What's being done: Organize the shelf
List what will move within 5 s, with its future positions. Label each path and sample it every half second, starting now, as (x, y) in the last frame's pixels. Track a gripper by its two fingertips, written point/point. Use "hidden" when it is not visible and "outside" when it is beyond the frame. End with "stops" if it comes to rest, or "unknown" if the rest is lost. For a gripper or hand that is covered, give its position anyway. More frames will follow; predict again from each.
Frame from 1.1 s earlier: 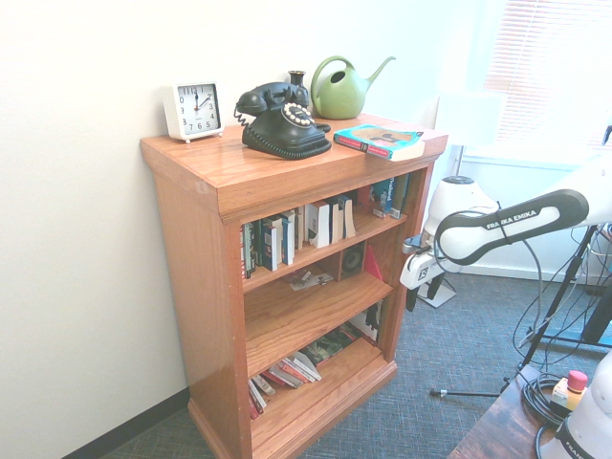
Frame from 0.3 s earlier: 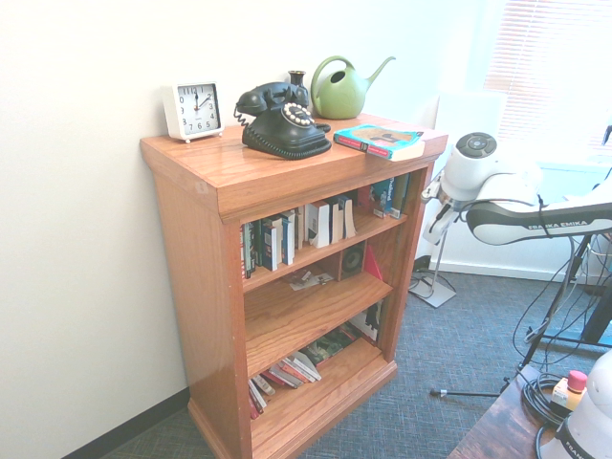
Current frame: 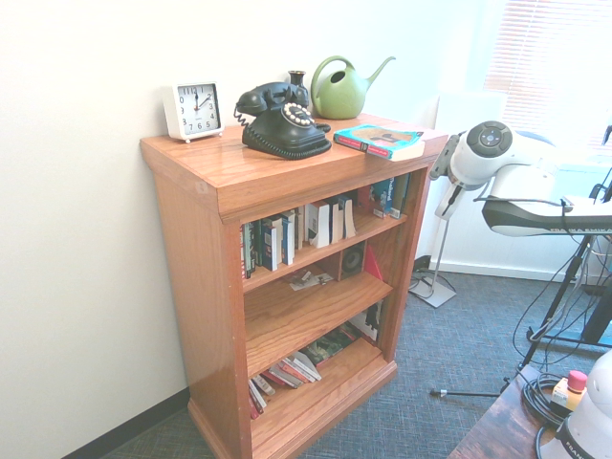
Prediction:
teal and red paperback book: (379, 142) (379, 142) (379, 142) (379, 142) (379, 142) (379, 142) (386, 140) (404, 136) (425, 164) (446, 201) (436, 221)
Franka robot gripper: (434, 206)/(450, 177) (431, 184)/(443, 149) (404, 179)/(412, 142) (393, 169)/(399, 132) (389, 162)/(394, 133) (387, 155)/(390, 137) (393, 149)/(396, 138) (410, 144)/(415, 133) (430, 170)/(435, 161) (449, 205)/(456, 198) (439, 226)/(446, 219)

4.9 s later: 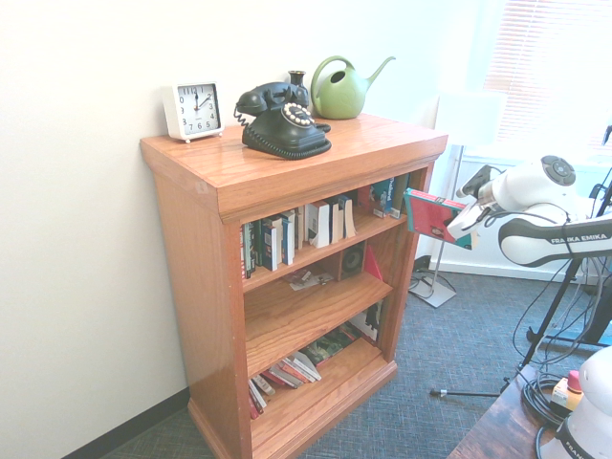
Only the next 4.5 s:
teal and red paperback book: (441, 219) (418, 228) (392, 229) (385, 223) (380, 219) (375, 216) (368, 213) (359, 210) stops
Franka robot gripper: (444, 224)/(450, 217) (423, 233)/(429, 228) (398, 235)/(404, 229) (390, 229)/(396, 223) (383, 224)/(390, 219) (377, 221)/(384, 215) (368, 218)/(375, 212) (357, 216)/(363, 210) (355, 217)/(369, 208) (355, 218)/(378, 205)

